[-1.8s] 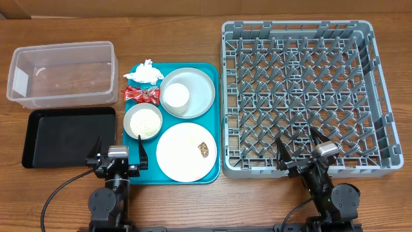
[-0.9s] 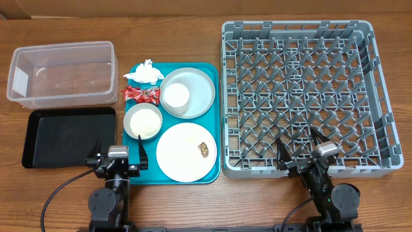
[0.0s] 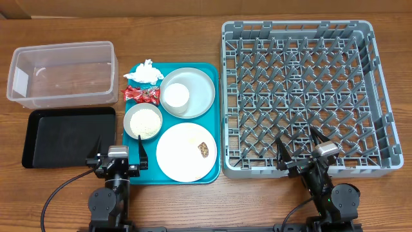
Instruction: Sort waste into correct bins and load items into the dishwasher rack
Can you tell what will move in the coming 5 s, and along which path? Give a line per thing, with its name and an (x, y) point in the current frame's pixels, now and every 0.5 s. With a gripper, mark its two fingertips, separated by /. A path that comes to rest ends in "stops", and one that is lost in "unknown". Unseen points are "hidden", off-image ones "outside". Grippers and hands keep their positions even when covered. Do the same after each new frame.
white cup: (176, 97) (176, 97) (176, 97) (176, 97) (176, 97) (176, 97) (176, 97) (177, 97) (177, 97) (176, 67) (203, 78)
robot's left gripper: (101, 137)/(138, 136) (101, 137)/(137, 136) (100, 137)/(137, 136) (115, 130)/(151, 137) (108, 129)/(148, 139) (122, 91)/(158, 94) (147, 94)/(169, 92) (157, 99)/(173, 97) (167, 98)/(167, 98) (156, 65)/(156, 65) (184, 74)/(184, 74)
robot's right gripper: (278, 137)/(311, 127) (278, 137)/(311, 127) (277, 138)/(306, 129) (283, 127)/(314, 128) (263, 94)/(289, 96) (270, 102)/(298, 115) (278, 102)/(308, 115) (278, 108)/(309, 121) (279, 112)/(310, 125) (267, 113)/(297, 109) (251, 114)/(271, 95)

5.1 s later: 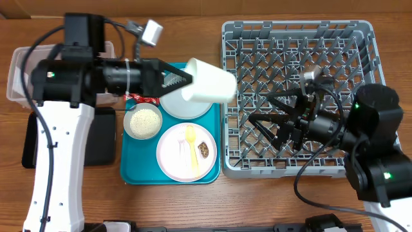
white cup: (209, 82) (233, 103) (234, 108) (235, 109) (263, 102) (306, 100) (326, 116) (326, 126) (321, 128) stops
robot's left gripper: (192, 79)/(192, 79) (217, 95)/(217, 96) (220, 99)/(220, 99) (219, 97)/(224, 101) (163, 72)/(180, 76) (141, 83)/(168, 86) (137, 88)/(166, 92) (135, 88)/(164, 92) (136, 90)/(164, 94) (128, 97)/(160, 98) (125, 113)/(157, 108)
robot's right gripper: (248, 115)/(265, 94) (246, 125)/(251, 94) (247, 126)/(249, 99) (247, 123)/(248, 102) (263, 104)/(278, 98) (313, 110)/(336, 113) (327, 115)/(347, 123) (324, 122)/(342, 131) (316, 122)/(341, 135) (314, 92)/(344, 103) (293, 112)/(325, 114)

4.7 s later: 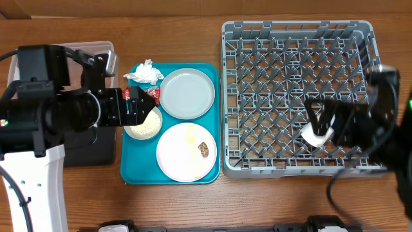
yellow spoon: (192, 150) (192, 150) (192, 150) (192, 150) (192, 150) (192, 150) (193, 149) (202, 139) (230, 103) (233, 115) (231, 117)
robot's left gripper: (121, 104)/(154, 103) (134, 123)/(163, 119) (151, 140)/(174, 138) (102, 123)/(133, 110) (80, 132)/(121, 113) (82, 131)/(122, 112) (84, 129)/(123, 110) stops
robot's right gripper: (305, 104)/(338, 107) (289, 114)/(320, 117) (285, 110)/(315, 114) (221, 127)/(244, 122) (190, 146)/(205, 143) (187, 154)/(198, 152) (193, 152)/(196, 151) (194, 139)/(198, 138) (229, 102)/(233, 102) (224, 105)/(242, 102) (177, 139)/(192, 136)

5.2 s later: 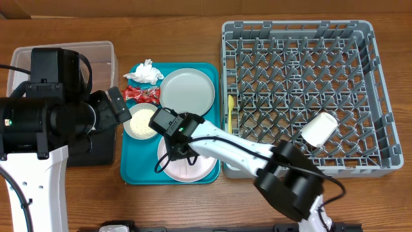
pale pink fork: (183, 152) (183, 152) (214, 113) (235, 99) (238, 113) hidden hidden (238, 113) stops
pale pink plate: (187, 152) (187, 152) (187, 152) (187, 152) (187, 152) (187, 152) (187, 152) (187, 152) (187, 152) (187, 154) (166, 153)
brown food scrap: hidden hidden hidden (206, 150) (206, 150) (206, 150) (206, 150) (206, 150) (206, 150) (206, 152) (185, 149)
robot's left gripper: (85, 128)/(124, 109) (85, 128)/(124, 109) (85, 128)/(124, 109) (85, 128)/(124, 109) (85, 128)/(124, 109) (85, 128)/(124, 109) (101, 118)/(136, 98) (135, 155)/(162, 149) (148, 165)/(166, 161) (162, 163)/(162, 163) (151, 161)/(151, 161)
robot's right gripper: (177, 151)/(191, 148) (188, 152)/(191, 151) (198, 108)/(201, 108) (235, 88)/(239, 87) (216, 102)/(235, 99) (186, 125)/(214, 117) (250, 95)/(292, 99) (311, 107)/(352, 117) (288, 106)/(331, 116) stops

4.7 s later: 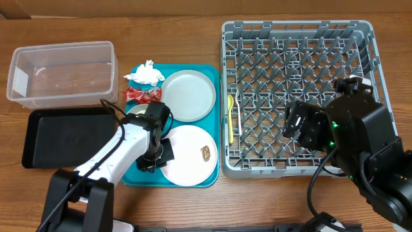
pale pink plate: (187, 155) (152, 151) (117, 146) (82, 142) (62, 142) (41, 143) (74, 119) (107, 94) (140, 70) (194, 74) (249, 79)
brown food scrap: (205, 153) (171, 146) (137, 138) (102, 131) hidden hidden hidden hidden (97, 137) stops
robot's left gripper: (159, 167)/(159, 167) (147, 157)/(148, 157) (119, 149)/(119, 149) (61, 169)/(61, 169) (32, 177)/(32, 177) (28, 168)/(28, 168) (38, 141)/(38, 141) (38, 139)/(38, 139) (106, 85)/(107, 85) (180, 100)/(180, 100) (172, 93)/(193, 103)
robot's right gripper: (289, 107)/(332, 117) (289, 107)/(332, 117) (289, 107)/(332, 117) (289, 107)/(332, 117) (288, 105)/(331, 115) (288, 104)/(330, 114) (286, 106)/(328, 115) (286, 109)/(329, 118) (291, 106)/(334, 113) (244, 110)/(269, 99) (242, 106)/(245, 104)

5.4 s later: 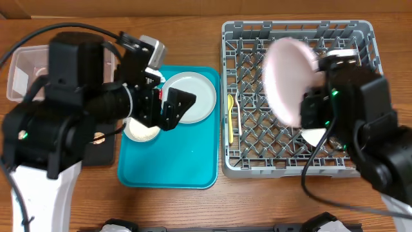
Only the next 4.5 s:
pale pink plate: (293, 82) (305, 75) (316, 67) (325, 67) (328, 76) stops
robot's left gripper: (161, 81)/(194, 99) (115, 87)/(161, 99) (117, 82)/(162, 90) (120, 89)/(164, 95) (30, 138)/(91, 139) (27, 146)/(88, 145) (82, 132)/(131, 129) (162, 110)/(184, 100) (183, 120)/(195, 110) (187, 122)/(191, 118)
robot's right gripper: (309, 91)/(314, 91) (365, 63)/(370, 64) (343, 55)/(347, 54) (331, 67)/(339, 65) (331, 58)/(358, 57) (258, 72)/(280, 69) (240, 79)/(266, 75) (309, 91)/(343, 92) (309, 97)/(346, 101) (317, 99)/(358, 104)

